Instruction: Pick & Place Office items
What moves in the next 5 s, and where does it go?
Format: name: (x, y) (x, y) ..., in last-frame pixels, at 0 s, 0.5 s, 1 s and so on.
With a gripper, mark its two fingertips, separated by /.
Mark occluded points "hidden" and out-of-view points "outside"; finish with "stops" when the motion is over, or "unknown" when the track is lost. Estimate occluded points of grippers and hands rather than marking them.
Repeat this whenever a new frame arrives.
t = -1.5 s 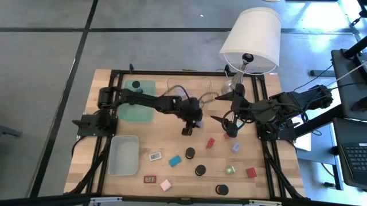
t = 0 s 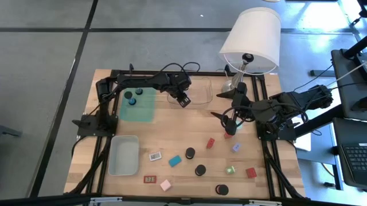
robot's left gripper: (181, 96)/(184, 99) (177, 96)/(180, 99) (176, 94)/(180, 99) (189, 92)/(193, 98) (173, 130)/(174, 137) (162, 151)/(164, 161) (152, 151)/(154, 161) (153, 150)/(155, 159) (156, 152)/(157, 157) (159, 135)/(161, 140) (126, 143)/(130, 147)
robot's right gripper: (211, 112)/(217, 96) (211, 111)/(217, 96) (211, 111)/(217, 96) (212, 113)/(217, 97) (213, 118)/(216, 102) (213, 119)/(217, 103) (214, 121)/(216, 105) (214, 121)/(216, 105) (213, 119)/(217, 103) stops

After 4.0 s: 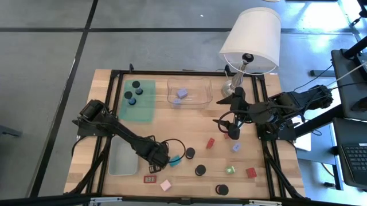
robot's left gripper: (156, 152)/(157, 157) (159, 135)/(161, 140) (126, 143)/(130, 147) (126, 161)/(131, 164) (125, 162)/(129, 165) (123, 160)/(130, 164) (133, 157)/(139, 161) (164, 159)/(164, 169) (159, 175)/(157, 185) (149, 163)/(144, 172) (146, 151)/(143, 158)
robot's right gripper: (213, 119)/(217, 103) (213, 119)/(217, 103) (213, 118)/(217, 102) (213, 114)/(217, 98) (213, 113)/(217, 97) (213, 113)/(217, 97) (213, 113)/(218, 97) (213, 110)/(218, 94) (213, 117)/(216, 100) (214, 122)/(215, 106) (214, 122)/(215, 106)

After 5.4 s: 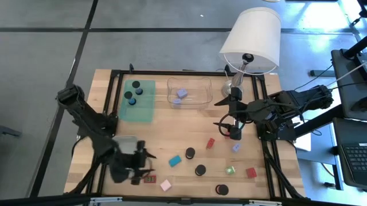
red labelled eraser: (150, 179) hidden hidden hidden hidden hidden hidden hidden (155, 160) hidden hidden
robot's left gripper: (157, 159)/(155, 170) (160, 176)/(159, 187) (152, 178)/(151, 188) (152, 177)/(151, 187) (152, 175)/(151, 188) (152, 173)/(151, 186) (152, 174)/(152, 187) (152, 176)/(152, 182) (156, 155)/(158, 161) (131, 143)/(135, 148) (122, 148)/(126, 153)

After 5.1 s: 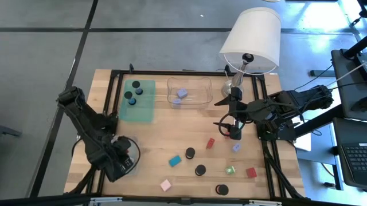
teal eraser: (175, 161) (175, 161) (175, 161) (175, 161) (175, 161) (175, 161) (175, 161) (175, 161) (175, 160) (173, 158) (149, 154)
robot's left gripper: (122, 149)/(126, 154) (124, 152)/(128, 156) (123, 150)/(128, 155) (122, 146)/(127, 153) (141, 140)/(145, 149) (168, 151)/(172, 159) (178, 154)/(181, 164) (176, 154)/(180, 164) (174, 154)/(178, 165) (174, 157)/(176, 162) (159, 147)/(161, 153)

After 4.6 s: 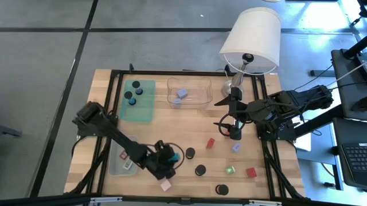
teal eraser: (173, 157) (143, 154) hidden hidden hidden hidden (120, 154) hidden (120, 154) stops
robot's left gripper: (175, 155)/(177, 161) (149, 148)/(151, 153) (125, 147)/(127, 153) (128, 148)/(129, 154) (125, 149)/(126, 155) (122, 150)/(123, 159) (131, 139)/(133, 147) (148, 128)/(152, 137) (173, 132)/(177, 144) (192, 144)/(192, 156) (194, 147)/(193, 159)
robot's right gripper: (214, 122)/(215, 106) (214, 123)/(215, 106) (214, 123)/(215, 106) (213, 122)/(214, 106) (212, 122)/(213, 105) (211, 121)/(212, 104) (207, 121)/(210, 105) (207, 127)/(208, 111) stops

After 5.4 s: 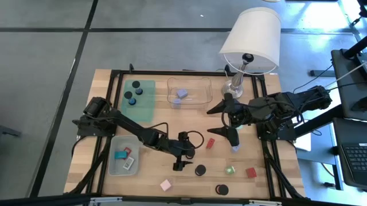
robot's left gripper: (194, 148)/(193, 163) (194, 147)/(193, 162) (194, 148)/(194, 156) (173, 114)/(177, 121) (138, 96)/(145, 100) (130, 105)/(138, 106) (126, 105)/(135, 106) (128, 101)/(136, 104) (137, 92)/(145, 96) (143, 94)/(150, 97) (148, 102)/(154, 105)
robot's right gripper: (207, 130)/(207, 114) (207, 130)/(207, 114) (207, 130)/(207, 114) (207, 130)/(207, 114) (207, 130)/(207, 114) (207, 129)/(207, 113) (207, 129)/(207, 113) (206, 129)/(206, 113) (204, 130)/(204, 115) (213, 141)/(205, 127) (214, 142)/(204, 132)

